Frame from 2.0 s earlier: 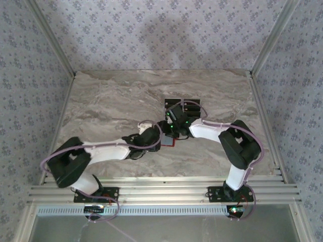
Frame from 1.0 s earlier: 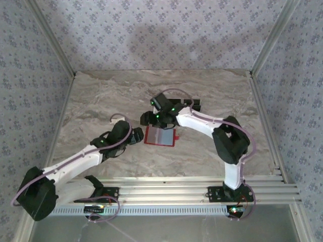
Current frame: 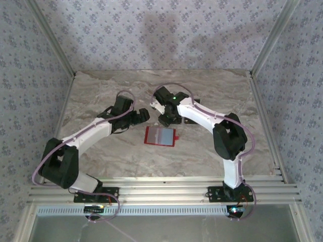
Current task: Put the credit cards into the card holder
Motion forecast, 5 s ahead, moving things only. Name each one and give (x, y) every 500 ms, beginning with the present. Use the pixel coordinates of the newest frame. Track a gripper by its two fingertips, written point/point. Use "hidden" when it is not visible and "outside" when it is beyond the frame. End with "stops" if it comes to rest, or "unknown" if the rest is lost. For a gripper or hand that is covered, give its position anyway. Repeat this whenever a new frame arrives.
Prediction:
black credit card: (174, 120) (174, 120) (174, 120) (174, 120) (174, 120) (175, 120) (174, 118) (174, 117) (170, 112) (172, 120) (170, 128)
robot's left gripper: (131, 122)/(146, 116) (131, 123)/(146, 116) (131, 123)/(146, 117) (131, 123)/(146, 117) (131, 123)/(146, 117) (132, 124)/(146, 117) (132, 124)/(146, 118) (132, 124)/(147, 118) (132, 124)/(147, 118) (133, 127)/(150, 127) (133, 129)/(150, 131)
robot's right gripper: (166, 122)/(171, 115) (169, 123)/(174, 117) (171, 121)/(175, 116) (170, 120)/(174, 114) (172, 120)/(175, 115) (174, 118)/(176, 115) (175, 116)/(176, 115) (176, 115)/(176, 115) (171, 108)/(171, 108) (170, 117)/(171, 117) (174, 131)/(174, 132)

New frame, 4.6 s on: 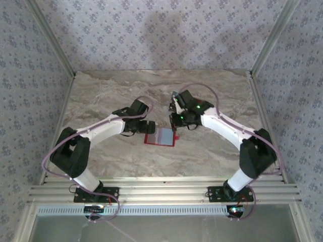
black credit card: (173, 123) (170, 130) (167, 132) (165, 135) (166, 135) (166, 135) (165, 134) (164, 133) stops
robot's left gripper: (134, 128)/(151, 129) (133, 128)/(150, 131) (132, 128)/(149, 131) (132, 128)/(149, 131) (135, 130)/(151, 134) (132, 131)/(148, 135) stops
robot's right gripper: (174, 122)/(174, 122) (171, 130)/(172, 130) (165, 133)/(165, 133) (168, 135)/(168, 135) (169, 135)/(169, 136) (169, 136)/(169, 136) (168, 134)/(168, 134) (165, 131)/(165, 131) (165, 132)/(165, 132) stops

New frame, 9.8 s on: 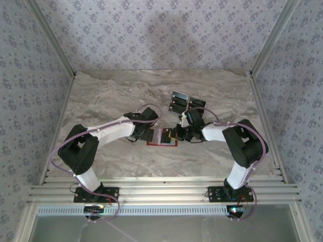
robot's left gripper: (129, 133)/(146, 136) (136, 130)/(153, 134) (133, 134)/(150, 137) stops
robot's right gripper: (170, 136)/(170, 136) (170, 136)/(170, 136) (170, 137)/(170, 137) (169, 134)/(169, 134) (169, 131)/(169, 131) (168, 134)/(169, 134) (167, 135)/(168, 135) (167, 136)/(167, 136) (166, 137)/(167, 137) (166, 137)/(166, 138) (164, 137)/(164, 137)

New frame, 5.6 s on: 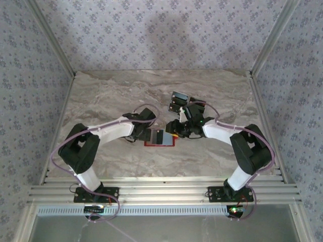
robot's right gripper: (166, 131)/(171, 133) (163, 133)/(164, 133) (165, 136)/(165, 136) (163, 137)/(163, 137) (159, 137)/(159, 137) (158, 137)/(158, 137) (163, 137)/(164, 137) (161, 133)/(162, 133) (162, 138)/(162, 138) stops

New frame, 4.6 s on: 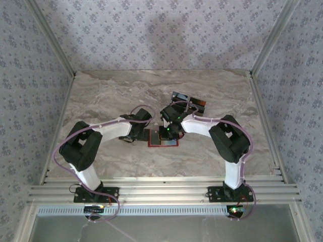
robot's left gripper: (126, 136)/(143, 137) (126, 136)/(143, 137) (125, 133)/(143, 133) (130, 132)/(147, 129) (131, 135)/(148, 132) (139, 138)/(156, 137) (145, 139)/(161, 139) stops
robot's right gripper: (161, 139)/(161, 139) (160, 136)/(160, 136) (166, 129)/(173, 129) (166, 130)/(172, 130) (163, 133)/(169, 133) (161, 133)/(167, 133) (161, 133)/(167, 133) (160, 132)/(166, 133) (160, 131)/(167, 131) (163, 134)/(171, 135) (162, 134)/(170, 135)

